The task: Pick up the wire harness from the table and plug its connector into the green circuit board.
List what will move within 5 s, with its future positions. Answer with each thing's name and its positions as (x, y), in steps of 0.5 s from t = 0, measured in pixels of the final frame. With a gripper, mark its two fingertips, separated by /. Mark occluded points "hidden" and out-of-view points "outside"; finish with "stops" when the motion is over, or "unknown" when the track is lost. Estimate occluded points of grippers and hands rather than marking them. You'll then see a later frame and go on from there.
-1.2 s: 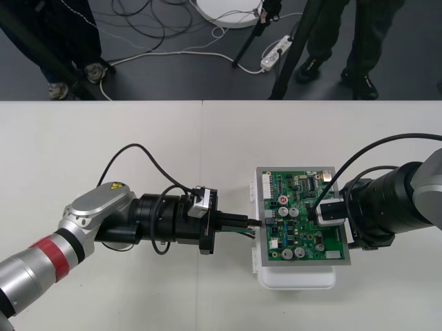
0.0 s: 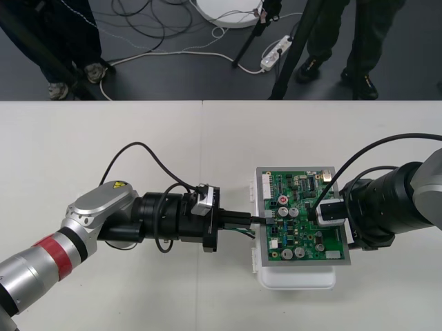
robot's left gripper: (246, 226)/(246, 225) (247, 227)/(247, 225) (247, 227)/(247, 225) (250, 229)/(250, 227) (251, 229)/(251, 227) (252, 228)/(252, 227) (253, 237)/(253, 214) (253, 246)/(253, 202) (242, 243)/(241, 200) (201, 247)/(205, 205) (158, 255)/(169, 209)
robot's right gripper: (348, 240)/(338, 196) (348, 240)/(338, 197) (348, 240)/(338, 197) (347, 241)/(337, 198) (346, 243)/(337, 199) (346, 243)/(337, 199) (346, 243)/(337, 199) (351, 238)/(342, 195) (376, 228)/(367, 183) (381, 222)/(372, 176) (376, 220)/(367, 174)

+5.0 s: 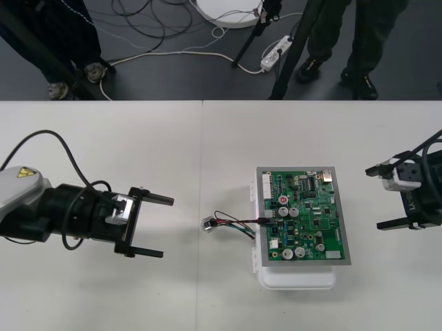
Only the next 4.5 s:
robot's left gripper: (158, 255)/(169, 209) (113, 253)/(130, 206) (76, 244)/(96, 194) (71, 220)/(85, 168) (55, 221)/(66, 165) (49, 240)/(63, 183) (49, 244)/(62, 188) stops
robot's right gripper: (376, 220)/(367, 174) (389, 221)/(375, 170) (422, 231)/(409, 179) (438, 234)/(421, 179) (431, 241)/(411, 185) (439, 241)/(416, 184) outside/(420, 185) stops

